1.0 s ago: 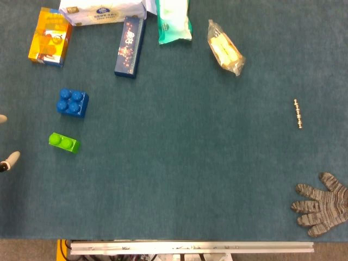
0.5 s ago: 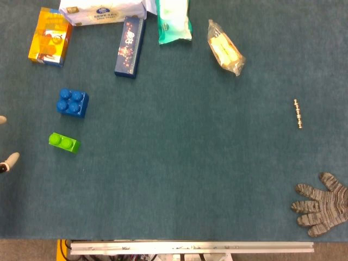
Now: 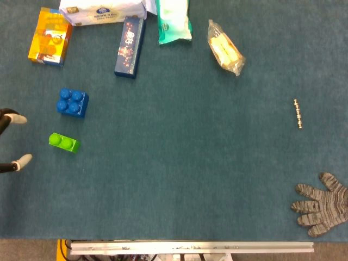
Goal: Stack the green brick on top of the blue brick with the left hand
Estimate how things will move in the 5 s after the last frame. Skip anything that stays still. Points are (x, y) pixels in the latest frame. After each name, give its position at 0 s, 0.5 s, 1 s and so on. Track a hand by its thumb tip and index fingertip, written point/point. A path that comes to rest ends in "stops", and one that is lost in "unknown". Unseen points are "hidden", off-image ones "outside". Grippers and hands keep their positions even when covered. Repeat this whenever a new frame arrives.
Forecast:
green brick: (64, 142) (64, 142) (64, 142) (64, 142) (64, 142) (65, 142) (61, 140) (57, 129) (60, 111) (71, 105) (77, 104)
left white robot hand: (30, 157)/(26, 121) (45, 159)/(51, 126) (56, 155)/(66, 126) (56, 153)/(67, 128) (56, 153)/(63, 131) (58, 149)/(63, 132) (55, 146)/(59, 131) (52, 136)/(54, 120) (56, 120)/(56, 102) (66, 112)/(67, 96) (72, 111)/(75, 95)

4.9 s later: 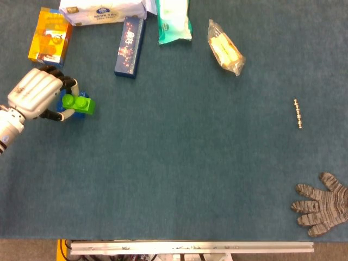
green brick: (78, 104) (74, 102) (69, 102) (65, 103) (66, 105) stops
left white robot hand: (73, 111)/(76, 95) (68, 110)/(71, 93) (64, 109)/(66, 93) (60, 110)/(62, 94) (61, 112)/(63, 96) (61, 113)/(63, 98) (61, 113)/(63, 98) (59, 112)/(64, 90) (54, 108)/(60, 80) (36, 114)/(35, 83) (19, 130)/(13, 99)

